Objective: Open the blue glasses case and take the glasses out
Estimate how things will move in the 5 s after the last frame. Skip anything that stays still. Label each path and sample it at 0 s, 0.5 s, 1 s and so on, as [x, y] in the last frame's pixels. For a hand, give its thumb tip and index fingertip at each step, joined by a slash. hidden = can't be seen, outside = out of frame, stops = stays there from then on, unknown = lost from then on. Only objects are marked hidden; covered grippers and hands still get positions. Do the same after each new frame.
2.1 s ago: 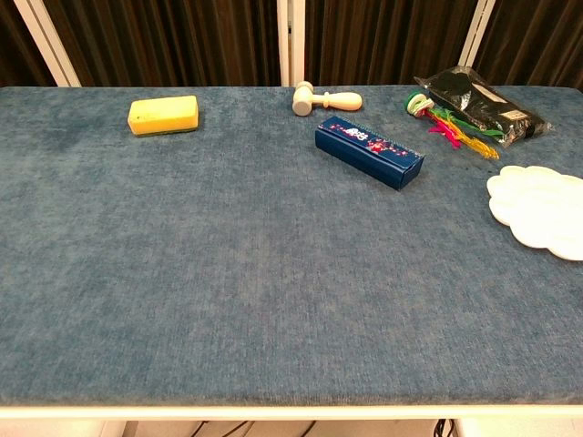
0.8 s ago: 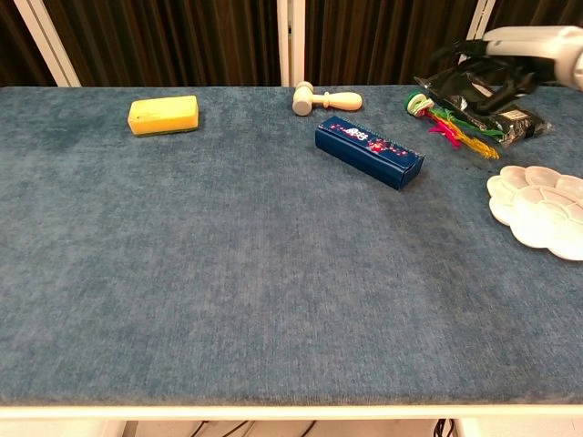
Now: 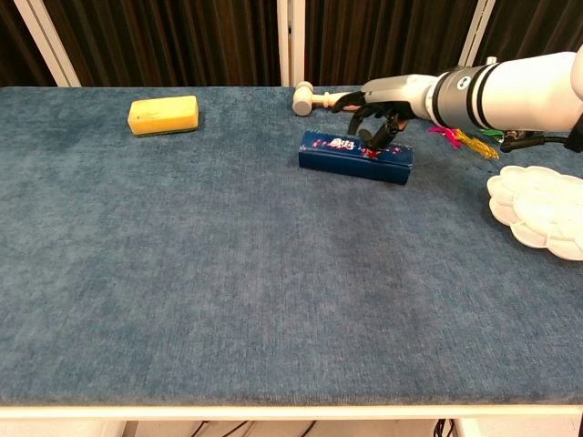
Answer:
blue glasses case: [355, 157] [340, 171] [340, 171] [340, 171] [340, 171] [346, 172] [362, 176] [368, 181] [367, 183] [343, 187] [308, 192]
five-fingered robot hand: [361, 134]/[351, 134] [352, 156]/[336, 129] [368, 162]/[349, 138] [364, 166]/[345, 144] [359, 165]/[343, 146] [363, 155]/[343, 149] [370, 149]/[350, 145] [371, 158]/[345, 123] [420, 176]/[392, 138] [432, 201]/[406, 178] [389, 216]/[362, 204]

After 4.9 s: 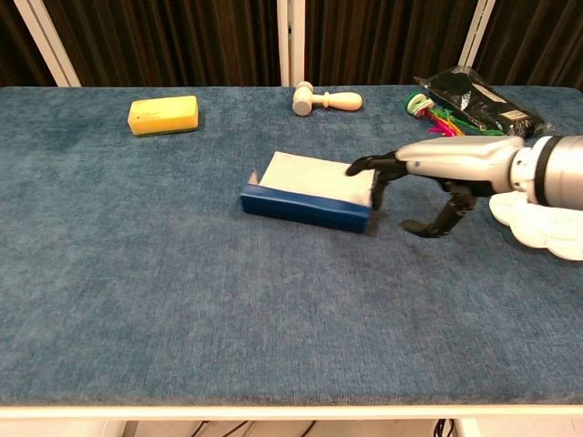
blue glasses case: [312, 192] [293, 194] [293, 194] [351, 191] [379, 198] [383, 200] [383, 200] [383, 200] [384, 201] [379, 196] [354, 166]
wire-rimmed glasses: hidden hidden hidden [335, 186] [356, 186] [362, 186] [362, 186] [362, 186] [362, 186] [356, 180] [339, 149]
five-fingered robot hand: [403, 224]/[375, 208] [335, 186]/[308, 186] [243, 195]/[231, 198] [305, 163]/[297, 167] [367, 165]/[348, 149] [368, 173]/[339, 146] [365, 175]/[335, 160] [364, 171]/[343, 167] [360, 170]/[345, 169] [353, 164]/[342, 165] [338, 130]/[327, 126]

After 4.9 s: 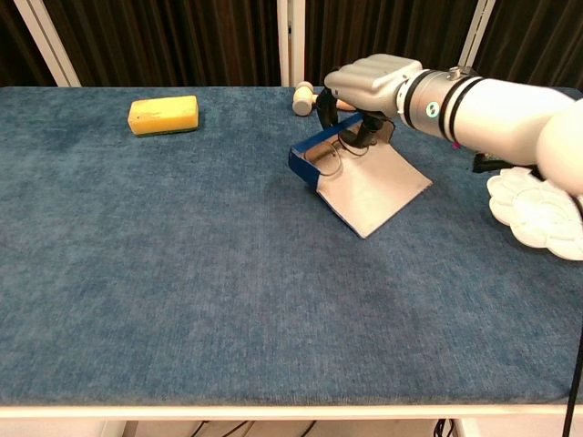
blue glasses case: [357, 170] [340, 151] [336, 155] [332, 162] stops
wire-rimmed glasses: [339, 150] [339, 144] [366, 187] [372, 198] [372, 198] [372, 198] [372, 198] [368, 198] [329, 204] [258, 230] [250, 236]
five-fingered robot hand: [340, 135]/[329, 131] [329, 112]/[320, 105] [326, 117]/[317, 109] [328, 133]/[313, 95] [373, 172]/[345, 143] [378, 198]/[358, 179] [375, 197]/[364, 189] [369, 193]/[367, 189] [331, 197]/[329, 193] [288, 207]/[283, 197] [422, 144]/[403, 98]

